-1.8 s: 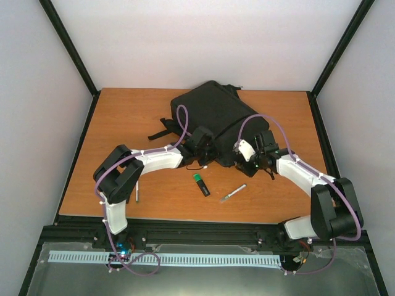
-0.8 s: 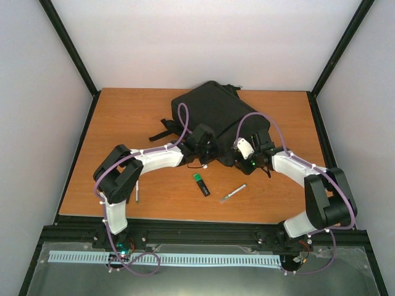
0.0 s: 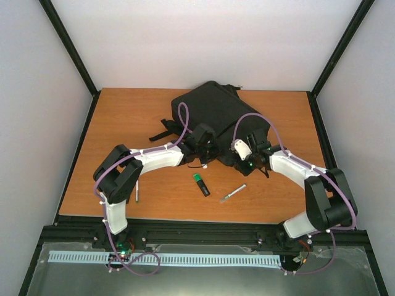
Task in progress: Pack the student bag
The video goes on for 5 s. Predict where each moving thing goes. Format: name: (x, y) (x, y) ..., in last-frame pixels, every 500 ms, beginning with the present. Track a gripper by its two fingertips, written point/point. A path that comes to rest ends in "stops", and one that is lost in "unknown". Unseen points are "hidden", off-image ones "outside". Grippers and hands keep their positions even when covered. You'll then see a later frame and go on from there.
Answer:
black backpack: (219, 122) (219, 122) (219, 122) (219, 123) (217, 126) (216, 132) (217, 131) (216, 130) stops
white and green glue stick: (202, 161) (202, 161) (202, 161) (202, 161) (202, 161) hidden (191, 166) stops
robot's left gripper: (223, 153)/(223, 153) (223, 153)/(223, 153) (223, 153)/(223, 153) (222, 154)/(222, 154) (219, 159)/(219, 159) (212, 165)/(212, 165) (198, 161)/(198, 161) (182, 149)/(197, 147) (188, 162)/(202, 157) (199, 169)/(213, 164) (201, 168)/(214, 163)
robot's right gripper: (235, 168)/(239, 164) (236, 166)/(239, 163) (237, 164)/(237, 164) (240, 168)/(240, 168) (250, 166)/(250, 166) (266, 161)/(266, 161) (258, 171)/(258, 171) (249, 171)/(251, 168) (247, 170)/(253, 164) (242, 170)/(247, 164) (244, 166)/(246, 164)

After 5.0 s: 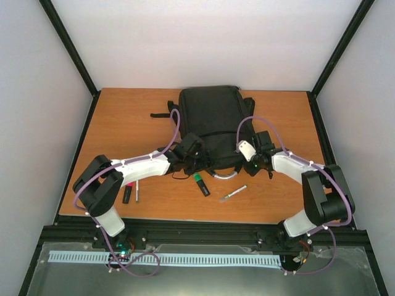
robot's left gripper: (201, 168)/(214, 163) (203, 167)/(216, 163) (204, 168)/(217, 164) (204, 168)/(217, 164) (204, 168)/(217, 164) (204, 168)/(217, 164) (202, 168)/(216, 164) (201, 164)/(213, 161) (207, 160)/(208, 160) (196, 159)/(196, 159) (195, 160)/(195, 160)
robot's right gripper: (245, 165)/(246, 164) (246, 164)/(247, 164) (249, 160)/(252, 158) (241, 166)/(245, 163) (243, 164)/(245, 162) (247, 162)/(247, 162) (251, 162)/(251, 161) (254, 161)/(254, 161) (253, 162)/(253, 161) (266, 157)/(266, 157) (247, 163)/(252, 158)

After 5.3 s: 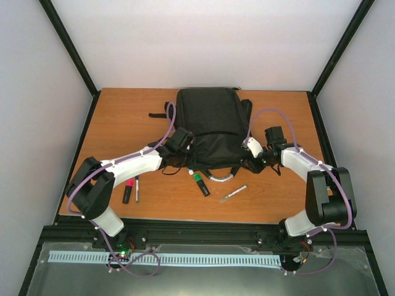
white and green glue stick: (188, 166) (188, 166) (188, 166) (189, 166) (189, 166) (189, 166) (185, 168) (179, 169) (171, 172) (166, 174) (169, 173)
robot's left gripper: (195, 160)/(195, 160) (195, 160)/(195, 160) (196, 160)/(196, 160) (196, 160)/(196, 160) (196, 160)/(197, 160) (200, 162)/(200, 162) (196, 161)/(196, 161) (177, 148)/(190, 148) (199, 163)/(212, 158) (215, 168)/(220, 166) (218, 165)/(218, 165)
robot's right gripper: (243, 166)/(248, 162) (241, 166)/(244, 162) (244, 163)/(244, 162) (245, 164)/(246, 163) (252, 163)/(253, 162) (258, 157)/(259, 156) (260, 155)/(260, 155) (247, 168)/(248, 168) (240, 166)/(241, 165) (237, 167)/(237, 167) (249, 159)/(250, 159)

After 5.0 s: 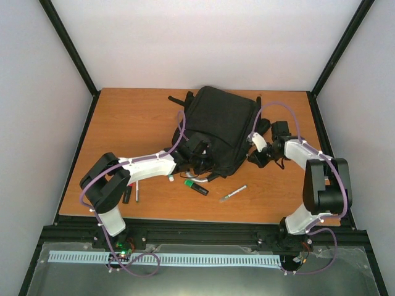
black backpack: (218, 131) (217, 130) (221, 127) (222, 127) (222, 127) (222, 127) (222, 127) (223, 127) stops
white and green glue stick: (169, 173) (173, 171) (181, 169) (186, 167) hidden (191, 165) (191, 165) (192, 165) (193, 165) (194, 164) hidden
robot's left gripper: (218, 165)/(218, 165) (219, 163)/(219, 163) (240, 160)/(243, 159) (219, 150)/(240, 155) (172, 155)/(196, 162) (154, 148)/(178, 147) (152, 165)/(174, 164) (166, 172)/(182, 172) (179, 167)/(194, 167) (186, 165)/(201, 165) (184, 166)/(197, 166)
robot's right gripper: (249, 160)/(249, 159) (249, 152)/(256, 148) (259, 139)/(275, 130) (260, 136)/(279, 125) (238, 143)/(253, 128) (229, 139)/(241, 123) (232, 151)/(243, 137) (227, 162)/(231, 153) (236, 156)/(240, 150) stops

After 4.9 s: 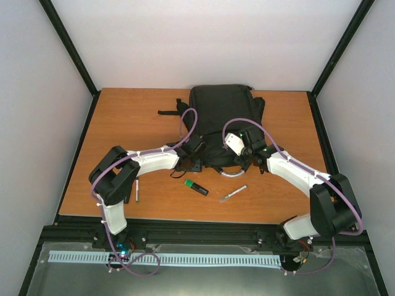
white and green glue stick: hidden hidden hidden hidden hidden (187, 157) (190, 158) (195, 157) (202, 156) (220, 147) (221, 151)
robot's left gripper: (185, 165)/(198, 166) (185, 167)/(193, 167) (186, 166)/(191, 166) (182, 168)/(186, 168) (180, 163)/(184, 163) (183, 163)/(186, 163) (187, 163)/(191, 164) (192, 163)/(195, 163) (197, 163)/(201, 164) (219, 150)/(222, 150) (218, 155)/(221, 155)
robot's right gripper: (236, 156)/(241, 148) (235, 156)/(241, 148) (235, 156)/(241, 148) (235, 157)/(240, 149) (248, 145)/(259, 135) (240, 165)/(245, 159) (236, 145)/(241, 137) (229, 138)/(235, 129) (230, 133)/(230, 132) (229, 122)/(229, 122) (226, 134)/(233, 127)

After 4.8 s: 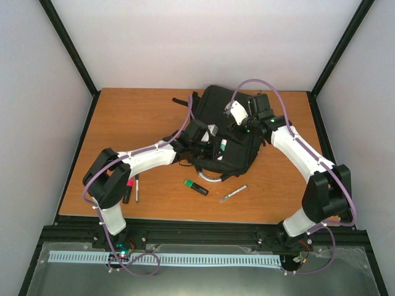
black backpack: (225, 129) (225, 129) (225, 129) (225, 129) (225, 129) (225, 129) (226, 128) (230, 126) (231, 125) (233, 124) (234, 123)
white and green glue stick: (222, 149) (220, 154) (223, 151) (229, 139) (231, 136) (232, 135) (238, 135) hidden hidden hidden hidden
robot's left gripper: (219, 153)/(222, 153) (217, 157)/(220, 157) (220, 155)/(223, 154) (228, 142)/(231, 141) (228, 137)/(234, 135) (220, 142)/(223, 141) (232, 141)/(232, 141) (243, 139)/(244, 139) (214, 152)/(226, 148) (215, 163)/(225, 157) (223, 155)/(223, 155)
robot's right gripper: (227, 129)/(232, 124) (227, 141)/(234, 133) (232, 133)/(232, 132) (231, 128)/(231, 127) (235, 127)/(236, 126) (236, 128)/(239, 125) (241, 127)/(244, 124) (246, 127)/(253, 122) (246, 138)/(257, 129) (247, 134)/(255, 127) (247, 132)/(257, 125)

